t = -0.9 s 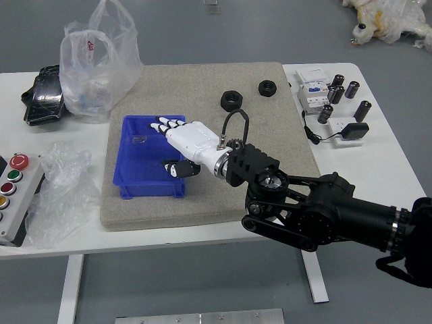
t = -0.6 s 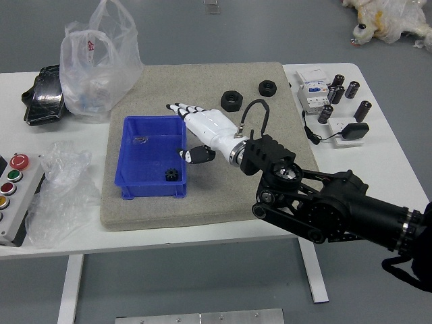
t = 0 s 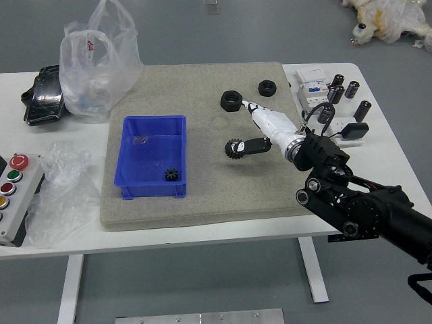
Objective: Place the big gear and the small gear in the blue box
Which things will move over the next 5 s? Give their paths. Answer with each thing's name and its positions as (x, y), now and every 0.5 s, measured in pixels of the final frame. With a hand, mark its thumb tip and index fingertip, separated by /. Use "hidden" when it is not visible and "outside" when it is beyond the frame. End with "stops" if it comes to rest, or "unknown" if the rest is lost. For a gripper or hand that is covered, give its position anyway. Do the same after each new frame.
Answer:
big dark metal gear: (235, 148) (235, 148) (235, 148) (234, 150) (225, 146) (201, 124) (155, 143) (163, 153) (169, 144) (173, 136) (173, 136)
small black gear: (171, 175) (171, 175) (171, 175) (171, 175) (171, 175) (171, 175) (171, 175) (171, 175) (167, 184) (165, 182) (165, 182)
white and black robot hand: (232, 146)/(242, 102) (237, 151)/(251, 110) (229, 156)/(242, 118) (236, 161)/(239, 136) (235, 155)/(224, 136) (211, 132)/(199, 113) (171, 151)/(151, 130) (178, 161)/(160, 140) (175, 160)/(162, 126) (182, 136)/(173, 95) (261, 90)/(242, 63)

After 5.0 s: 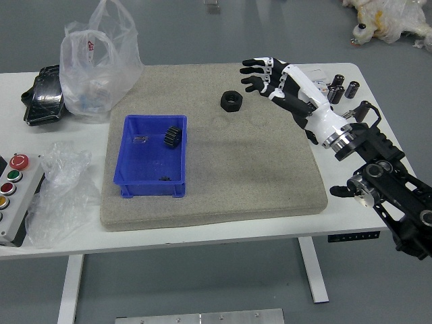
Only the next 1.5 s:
white and black robot hand: (261, 90)/(242, 63) (348, 65)/(318, 62) (389, 62)/(353, 67) (395, 70)/(358, 72)

